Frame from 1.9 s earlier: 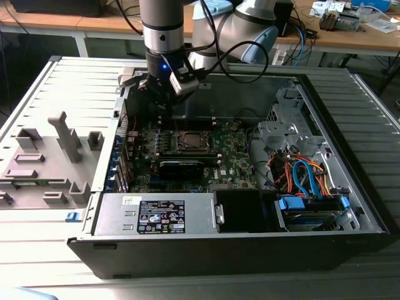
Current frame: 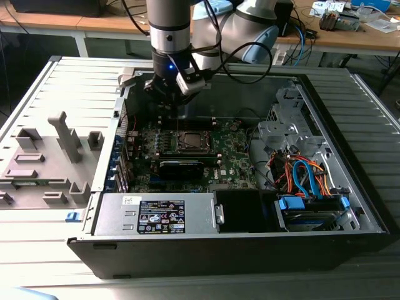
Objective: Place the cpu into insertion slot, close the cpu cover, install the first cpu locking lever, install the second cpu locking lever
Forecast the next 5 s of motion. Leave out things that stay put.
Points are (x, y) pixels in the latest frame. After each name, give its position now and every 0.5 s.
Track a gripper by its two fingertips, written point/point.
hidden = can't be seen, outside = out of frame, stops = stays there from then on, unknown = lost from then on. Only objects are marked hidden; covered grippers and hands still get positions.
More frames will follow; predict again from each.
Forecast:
thin metal cpu locking lever: (177, 123) (183, 124) (188, 124) stops

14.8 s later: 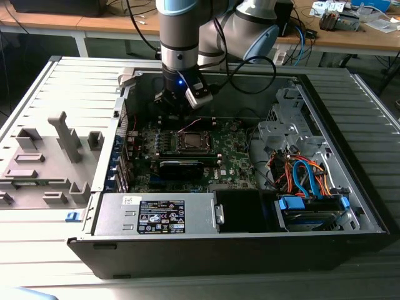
gripper: (182, 125)/(182, 125) (183, 126)/(182, 126) (184, 127)/(184, 127) (187, 128)/(187, 128) (191, 129)/(191, 129) (193, 130)/(193, 130) (195, 130)/(195, 130) stops

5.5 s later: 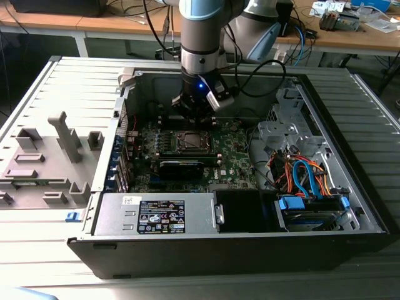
gripper: (197, 129)/(197, 129) (198, 134)/(197, 134) (198, 137)/(198, 137) (199, 134)/(199, 134) (199, 130)/(199, 130) (199, 129)/(199, 129) (199, 129)/(199, 129) (199, 130)/(199, 130) (200, 133)/(199, 133) (200, 136)/(200, 136) (200, 137)/(200, 137)

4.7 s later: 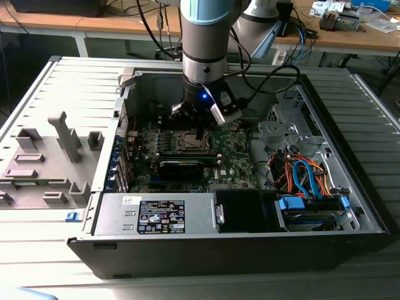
gripper: (200, 137)/(200, 137) (200, 137)/(200, 137) (198, 140)/(198, 140) (193, 144)/(193, 144) (187, 144)/(187, 144) (184, 147)/(184, 147) (183, 148)/(183, 148) (181, 149)/(180, 149) (179, 151)/(178, 151) stops

